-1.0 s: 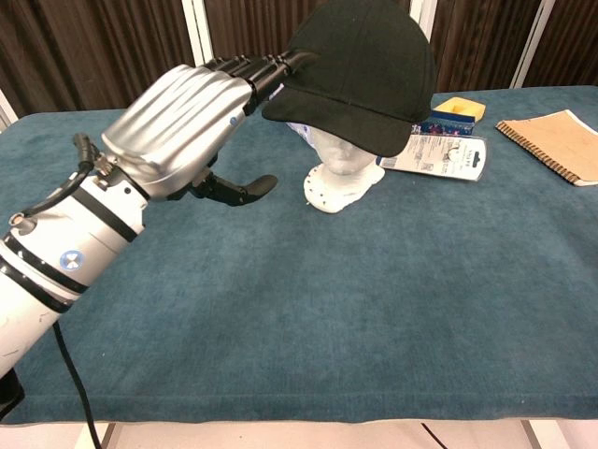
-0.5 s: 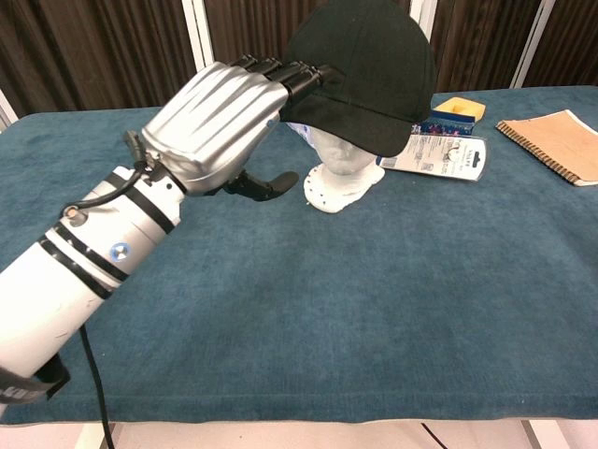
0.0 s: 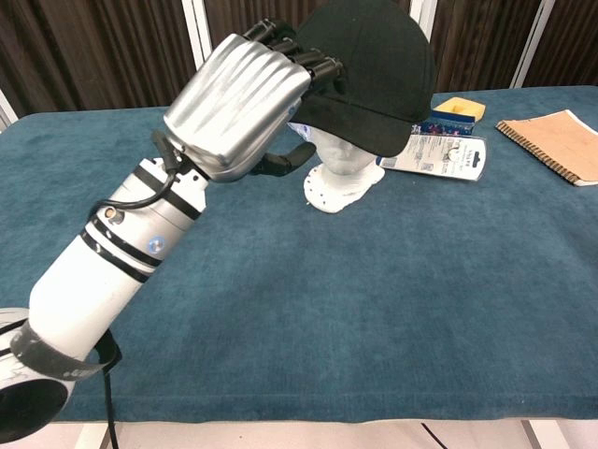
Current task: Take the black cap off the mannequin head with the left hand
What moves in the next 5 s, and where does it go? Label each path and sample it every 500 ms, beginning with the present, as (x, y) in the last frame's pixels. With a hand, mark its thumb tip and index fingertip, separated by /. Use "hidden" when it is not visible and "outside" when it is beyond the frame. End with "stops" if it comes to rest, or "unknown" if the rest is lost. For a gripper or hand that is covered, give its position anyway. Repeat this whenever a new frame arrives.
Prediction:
black baseball cap: (356, 76) (356, 76) (357, 80) (363, 65) (360, 44) (339, 9) hidden (178, 21) (174, 159) (169, 210) (169, 222)
left robot hand: (313, 147)/(342, 91) (332, 143)/(351, 99) (338, 146)/(343, 124) (353, 134)/(351, 118) (351, 114)/(345, 99) (305, 44)/(296, 20) outside (121, 77)/(114, 54) (130, 209)/(156, 163) (131, 286)/(171, 193) (38, 321)/(103, 207)

